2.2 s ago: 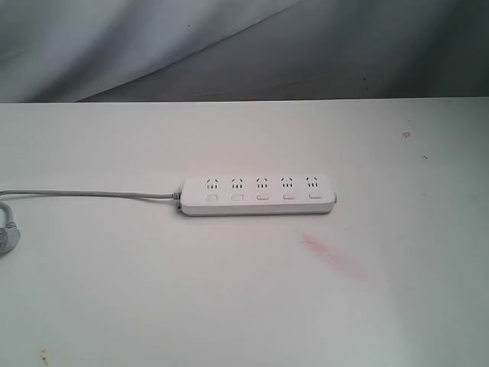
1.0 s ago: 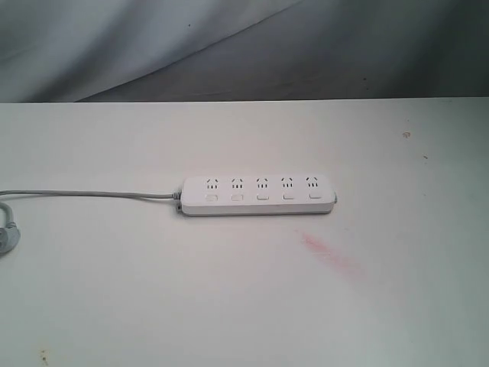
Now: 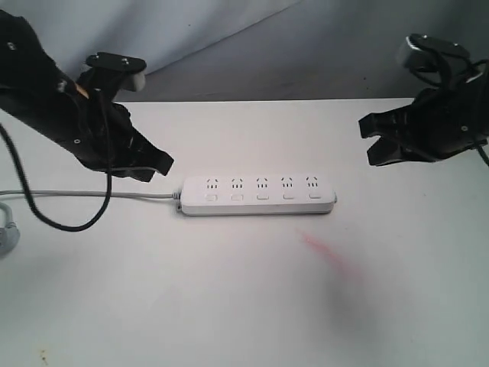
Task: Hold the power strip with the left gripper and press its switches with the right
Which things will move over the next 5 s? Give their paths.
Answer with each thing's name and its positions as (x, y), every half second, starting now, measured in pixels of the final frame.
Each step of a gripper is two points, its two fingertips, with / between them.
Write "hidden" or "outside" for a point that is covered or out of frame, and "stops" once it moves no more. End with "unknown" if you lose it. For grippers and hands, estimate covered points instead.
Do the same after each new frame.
robot's left gripper: (187, 186)/(187, 186) (211, 192)/(211, 192) (225, 194)/(225, 194) stops
robot's right gripper: (373, 159)/(373, 159) (342, 171)/(342, 171) (331, 188)/(331, 188) (318, 194)/(318, 194) (317, 203)/(317, 203) (314, 197)/(314, 197) (313, 184)/(313, 184) (315, 194)/(315, 194) (314, 195)/(314, 195) (314, 193)/(314, 193) (288, 176)/(288, 176)

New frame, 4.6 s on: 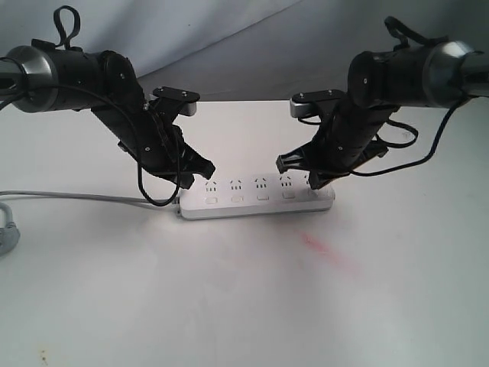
robot's right gripper: (314, 186)/(314, 186) (285, 177)/(285, 177) (287, 190)/(287, 190) (289, 196)/(289, 196) (288, 192)/(288, 192) (288, 199)/(288, 199) (287, 206)/(287, 206) (283, 194)/(283, 194) (266, 184)/(266, 184) (263, 195)/(263, 195) (258, 202)/(258, 202)

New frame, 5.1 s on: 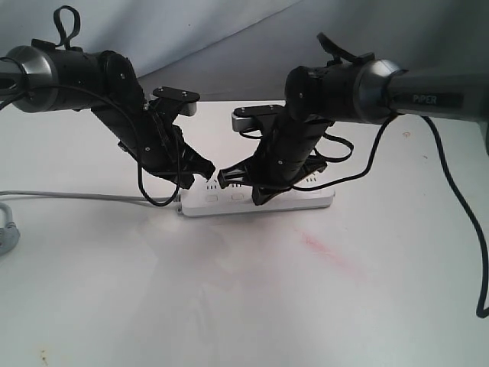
robot's left gripper: (227, 196)/(227, 196) (227, 196)/(227, 196) (227, 196)/(227, 196) (227, 196)/(227, 196) (227, 197)/(227, 197) (227, 197)/(227, 197) (227, 197)/(227, 197) (228, 196)/(228, 196) (216, 113)/(216, 113) (133, 129)/(133, 129) (41, 150)/(41, 150)
robot's right gripper: (257, 200)/(257, 200) (257, 181)/(257, 181) (262, 189)/(262, 189) (262, 190)/(262, 190) (264, 202)/(264, 202) (262, 205)/(262, 205) (265, 192)/(265, 192) (276, 158)/(276, 158) (316, 139)/(316, 139) (424, 192)/(424, 192) outside

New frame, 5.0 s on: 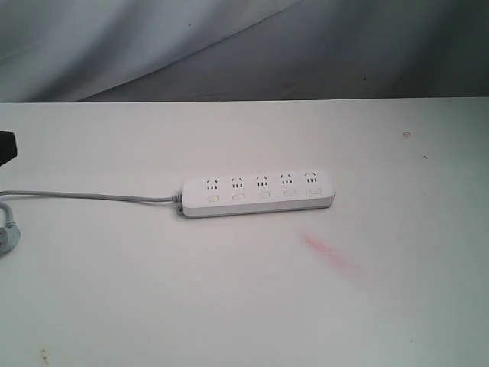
robot's left gripper: (41, 150)/(41, 150) outside outside outside outside outside outside outside stops

